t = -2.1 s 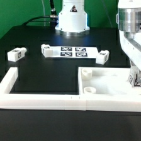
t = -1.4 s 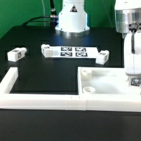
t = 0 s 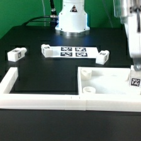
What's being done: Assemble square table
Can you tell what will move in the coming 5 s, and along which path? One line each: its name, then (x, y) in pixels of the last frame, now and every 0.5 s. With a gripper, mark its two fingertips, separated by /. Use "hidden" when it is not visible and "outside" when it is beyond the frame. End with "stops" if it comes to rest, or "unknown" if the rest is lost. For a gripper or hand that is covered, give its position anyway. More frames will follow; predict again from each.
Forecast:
gripper: (137, 62)/(138, 71) (131, 47)/(137, 52) (128, 51)/(140, 56) (121, 53)/(139, 58) (109, 54)/(129, 57) (102, 54)/(123, 57) (90, 51)/(109, 53) (90, 51)/(108, 54) (90, 52)/(107, 56) (93, 55)/(109, 59) (96, 57)/(106, 59)

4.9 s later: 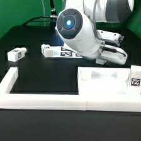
white table leg: (103, 57) (102, 57) (99, 54) (97, 48) (94, 44) (93, 43) (92, 49) (89, 54) (87, 59) (91, 65) (94, 71)
gripper: (95, 56)/(108, 60) (97, 57)/(105, 59) (94, 51)/(102, 53) (90, 42)/(99, 42) (89, 43)/(99, 43) (88, 36)/(99, 36) (84, 35)/(97, 35) (84, 45)/(97, 45) (79, 48)/(92, 49) (87, 57)/(100, 57) (87, 62)/(99, 62)

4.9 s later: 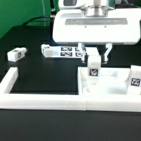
white table leg: (94, 70) (92, 73) (90, 76) (91, 77) (93, 77) (93, 77) (93, 77) (93, 77) (90, 77) stops
gripper: (88, 62)/(100, 63) (83, 64)/(96, 64) (84, 68)/(96, 69) (84, 67)/(99, 68) (78, 67)/(105, 69) (78, 68)/(105, 70) (82, 68)/(110, 68) (74, 72)/(101, 73) (83, 72)/(94, 74) (85, 71)/(92, 75) (89, 71)/(90, 76)

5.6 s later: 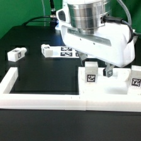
gripper: (87, 66)/(105, 74) (80, 69)/(106, 72) (80, 72)/(99, 73) (84, 72)/(93, 74) (91, 70)/(92, 75) (89, 67)/(93, 77) (82, 68)/(101, 77) (80, 73)/(105, 78) (88, 74)/(97, 77) (91, 74)/(95, 79) (98, 76)/(94, 81)

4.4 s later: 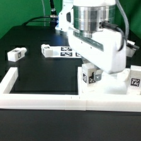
gripper: (90, 74)/(95, 78) (98, 76)/(94, 81) (93, 74)/(99, 83) (87, 75)/(104, 82) (85, 76)/(103, 80) (87, 77)/(95, 80) (95, 78)/(93, 82) (95, 76)/(92, 84) (87, 75)/(102, 83) (83, 73)/(109, 77) (84, 75)/(94, 78)

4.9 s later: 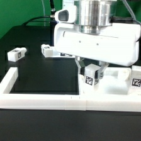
white table leg: (92, 80) (90, 80) (91, 80) (91, 80) (91, 80) (91, 80) (90, 80) (89, 78) (90, 78) (91, 80) (90, 80)
gripper: (84, 74)/(97, 78) (83, 74)/(89, 78) (88, 73)/(86, 77) (90, 73)/(85, 76) (94, 71)/(97, 79) (84, 72)/(102, 79) (79, 73)/(101, 78) (86, 74)/(94, 77) (89, 73)/(91, 77) (94, 76)/(90, 80) (94, 75)/(88, 80)

